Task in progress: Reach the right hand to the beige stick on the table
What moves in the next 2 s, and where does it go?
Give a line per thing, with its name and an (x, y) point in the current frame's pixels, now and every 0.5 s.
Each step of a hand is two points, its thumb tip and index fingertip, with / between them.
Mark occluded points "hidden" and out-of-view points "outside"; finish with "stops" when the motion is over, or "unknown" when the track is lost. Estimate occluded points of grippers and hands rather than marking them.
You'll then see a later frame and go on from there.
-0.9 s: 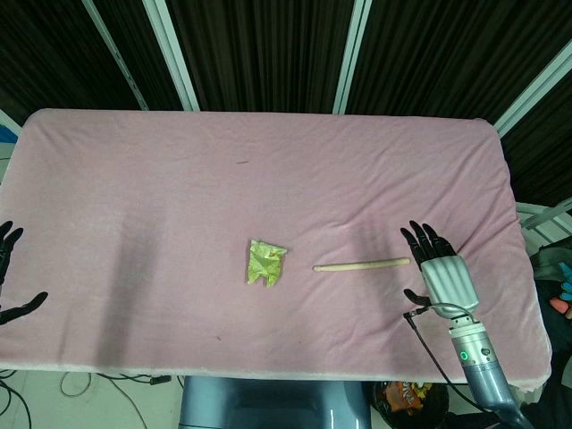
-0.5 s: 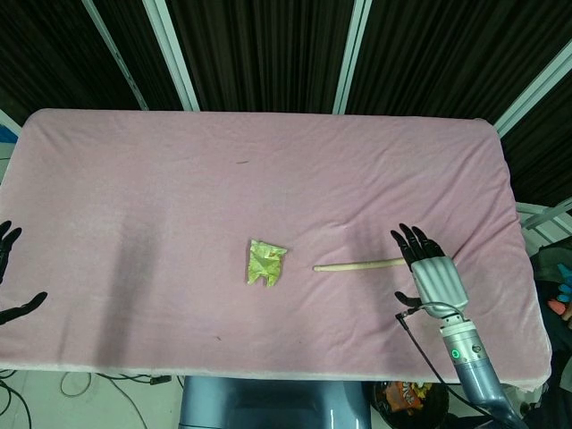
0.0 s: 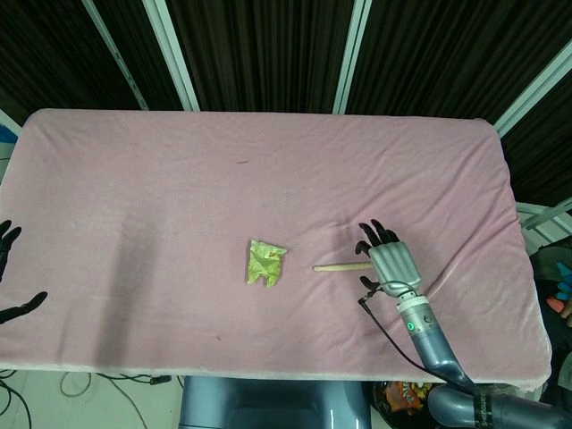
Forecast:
right robot hand: (361, 278)/(357, 252) (355, 273)/(352, 253) (354, 273)/(352, 257) (355, 267)/(354, 256) (356, 264)/(356, 255)

